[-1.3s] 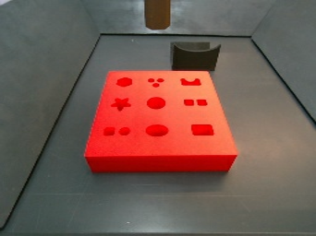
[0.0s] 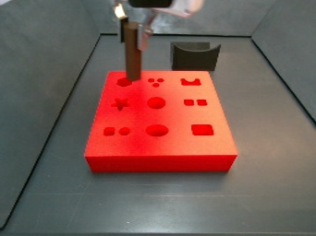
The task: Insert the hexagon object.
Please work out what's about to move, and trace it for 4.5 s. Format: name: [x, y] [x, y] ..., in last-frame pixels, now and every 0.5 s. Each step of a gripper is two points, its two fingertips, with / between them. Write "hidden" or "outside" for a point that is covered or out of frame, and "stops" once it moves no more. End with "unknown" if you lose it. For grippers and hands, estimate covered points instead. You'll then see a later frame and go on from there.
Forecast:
brown hexagonal peg: [132, 51] [118, 47] [117, 47] [117, 55] [121, 61] [120, 73] [119, 75] [121, 74] [124, 71] [125, 70]
robot gripper: [123, 42]/[141, 49] [108, 38]/[125, 42] [107, 39]/[123, 45] [108, 46]/[124, 54] [112, 53]/[128, 61] [113, 68]/[128, 76] [113, 72]/[128, 80] [114, 71]/[129, 79] [117, 71]/[132, 79] [118, 70]/[132, 78]

